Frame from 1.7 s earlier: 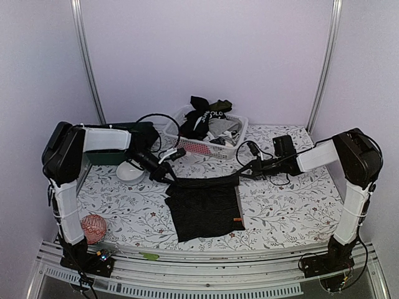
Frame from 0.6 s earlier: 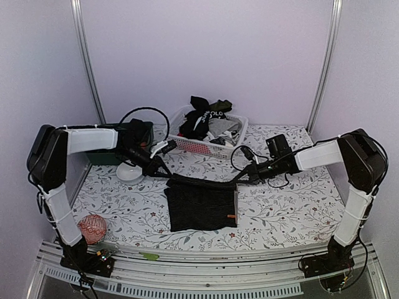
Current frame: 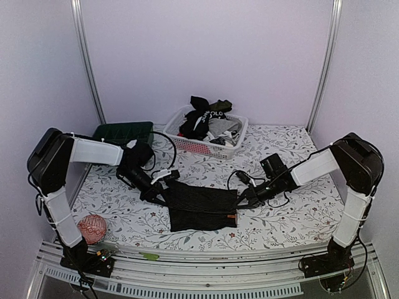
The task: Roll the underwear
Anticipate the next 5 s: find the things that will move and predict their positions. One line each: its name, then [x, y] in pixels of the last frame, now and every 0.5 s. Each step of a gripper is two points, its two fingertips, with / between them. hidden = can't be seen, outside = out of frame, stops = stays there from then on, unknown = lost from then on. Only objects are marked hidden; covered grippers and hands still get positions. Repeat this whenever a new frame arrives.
robot's left gripper: [168, 204]/[168, 204] [166, 206]/[166, 206] [166, 210]/[166, 210] [165, 215]/[165, 217] [167, 206]/[165, 215] [169, 207]/[166, 218] [173, 212]/[170, 220] [172, 215]/[172, 215] [172, 212]/[172, 212] [172, 225]/[172, 225] [169, 221]/[166, 231]
robot's right gripper: [234, 206]/[234, 207] [234, 203]/[234, 203] [234, 215]/[234, 215] [234, 215]/[236, 216] [231, 211]/[235, 211] [227, 222]/[231, 217] [231, 224]/[234, 219] [233, 220]/[234, 220] [235, 212]/[235, 212] [236, 216]/[236, 216] [233, 229]/[235, 222]

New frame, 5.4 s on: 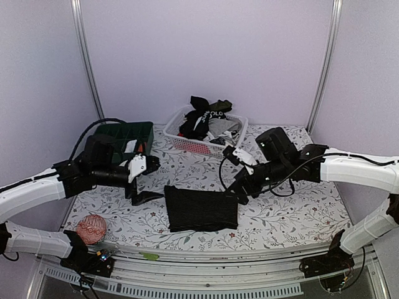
robot's left gripper: [160, 167]/[164, 196] [176, 167]/[179, 184] [181, 187]/[182, 190] [172, 189]/[173, 193] [175, 203]/[172, 214] [180, 216]/[180, 220] [178, 193]/[176, 200] [176, 191]/[179, 193] [166, 173]/[166, 185] [171, 218]/[166, 236] [170, 216]/[166, 232]
robot's right gripper: [222, 196]/[235, 179] [206, 181]/[222, 179] [214, 189]/[225, 198] [218, 186]/[228, 197] [204, 213]/[213, 220] [207, 218]/[215, 226] [208, 195]/[215, 204] [216, 191]/[223, 200] [218, 180]/[223, 179] [222, 226]/[224, 217] [232, 238]/[232, 231]

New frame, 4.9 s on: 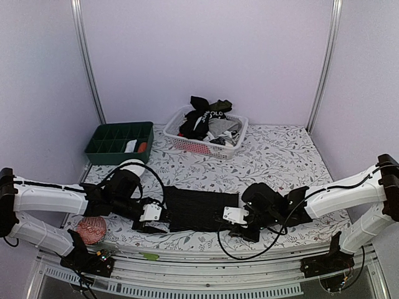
black pinstriped underwear: [202, 211] [202, 211] [202, 211] [202, 211] [202, 211] [202, 213] [201, 215] [199, 215] [194, 210] [191, 208] [196, 216]
robot's left gripper: [170, 216]/[166, 232] [170, 216]/[166, 232] [171, 217]/[166, 233] [171, 217]/[166, 233] [174, 226]/[170, 237] [173, 230]/[173, 230] [166, 233]/[166, 233] [171, 214]/[171, 214] [169, 207]/[169, 207] [170, 204]/[170, 204] [167, 211]/[167, 211]
robot's right gripper: [229, 235]/[230, 228] [233, 235]/[234, 227] [232, 234]/[233, 225] [230, 230]/[230, 228] [230, 229]/[230, 228] [230, 229]/[230, 228] [230, 241]/[230, 240] [231, 227]/[231, 227] [227, 211]/[227, 210] [217, 205]/[218, 204] [221, 222]/[221, 222]

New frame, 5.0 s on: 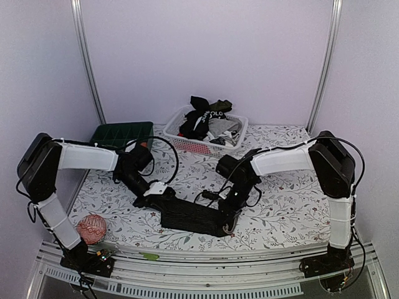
robot's left gripper: [166, 212]/[166, 212] [164, 207]/[164, 207] [168, 204]/[168, 204] [171, 201]/[171, 201] [171, 204]/[171, 204] [174, 195]/[174, 195] [174, 198]/[174, 198] [175, 192]/[173, 196] [165, 157]/[164, 172] [163, 164]/[163, 179] [174, 179]/[173, 193]
robot's right gripper: [220, 226]/[221, 225] [224, 233]/[225, 233] [228, 225]/[229, 225] [231, 223]/[231, 223] [232, 223]/[232, 223] [231, 217]/[232, 217] [233, 217]/[233, 216] [232, 214]/[240, 211] [224, 193]/[240, 188] [205, 204]/[218, 210] [208, 216]/[221, 224]

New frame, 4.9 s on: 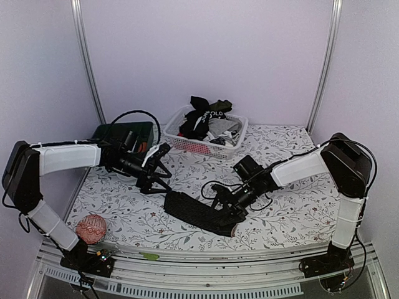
black pinstriped underwear: [200, 214] [201, 214] [201, 212] [201, 212] [205, 211] [203, 211] [201, 212] [201, 212] [201, 212] [199, 208] [198, 205]
robot's left gripper: [171, 176]/[171, 191] [188, 197]/[186, 208] [184, 189]/[185, 202] [159, 214]/[159, 217] [175, 208]/[175, 208] [183, 188]/[183, 189] [154, 127]/[167, 145] [152, 153]/[163, 170] [153, 181]/[159, 197] [157, 184]/[161, 201] [169, 205]/[165, 227]
robot's right gripper: [208, 217]/[221, 224] [209, 202]/[222, 209] [221, 198]/[234, 201] [229, 199]/[237, 198] [234, 214]/[237, 214] [214, 234]/[217, 234] [210, 188]/[226, 182] [200, 193]/[210, 198] [186, 217]/[193, 223] [185, 219]/[191, 228] [185, 199]/[190, 208]

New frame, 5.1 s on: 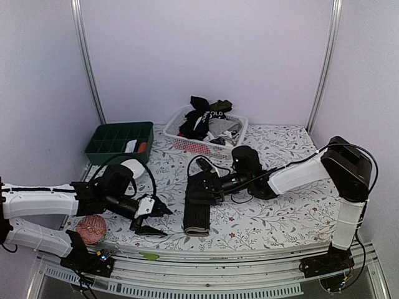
robot's left gripper: [172, 214]/[167, 234] [188, 224]/[183, 240] [194, 222]/[189, 236] [193, 230]/[193, 231] [192, 228]/[191, 230] [194, 228]/[194, 229] [193, 227]/[193, 228] [192, 228]/[192, 228] [174, 189]/[172, 197] [171, 220]/[167, 234] [185, 227]/[180, 240]
robot's right gripper: [187, 194]/[192, 201] [195, 212]/[196, 212] [195, 222]/[196, 222] [199, 223]/[200, 223] [213, 213]/[225, 205] [205, 234]/[212, 213] [196, 242]/[199, 222] [195, 231]/[196, 229] [193, 234]/[194, 232] [193, 228]/[194, 228] [192, 229]/[193, 229]

